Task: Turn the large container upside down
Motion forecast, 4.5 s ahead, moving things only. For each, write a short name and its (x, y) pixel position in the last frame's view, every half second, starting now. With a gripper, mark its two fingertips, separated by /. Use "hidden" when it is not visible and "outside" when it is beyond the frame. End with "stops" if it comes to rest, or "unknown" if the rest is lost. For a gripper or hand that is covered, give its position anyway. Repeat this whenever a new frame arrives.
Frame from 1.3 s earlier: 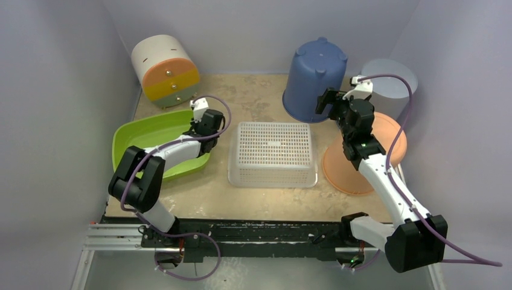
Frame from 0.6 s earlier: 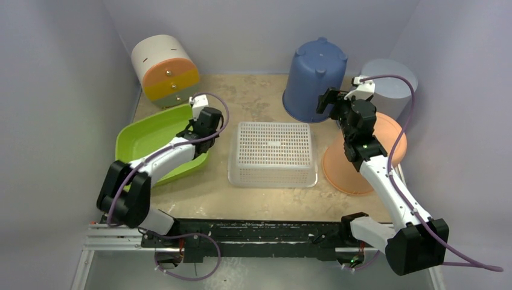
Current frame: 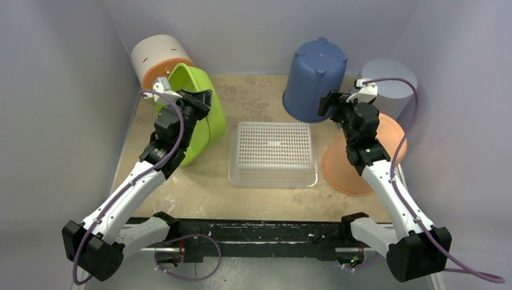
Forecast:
large green tub: (194, 114) (201, 110) (202, 113) (204, 122) (217, 119) (219, 116) stops
white perforated basket: (274, 155) (278, 158) (282, 162) stops
robot's left gripper: (209, 91)/(210, 90) (191, 82)/(191, 81) (181, 105)/(180, 105) (169, 124)/(168, 121) (176, 167)/(178, 159) (168, 150)/(177, 139) (193, 116)/(210, 111) (197, 123)/(215, 120) stops
robot's right gripper: (322, 97)/(347, 101) (324, 97)/(349, 101) (323, 97)/(348, 100) (320, 97)/(345, 100) (317, 97)/(341, 100) (307, 103)/(331, 103) (270, 100)/(294, 94) (265, 122)/(287, 114) (269, 125)/(291, 119) (272, 122)/(295, 117)

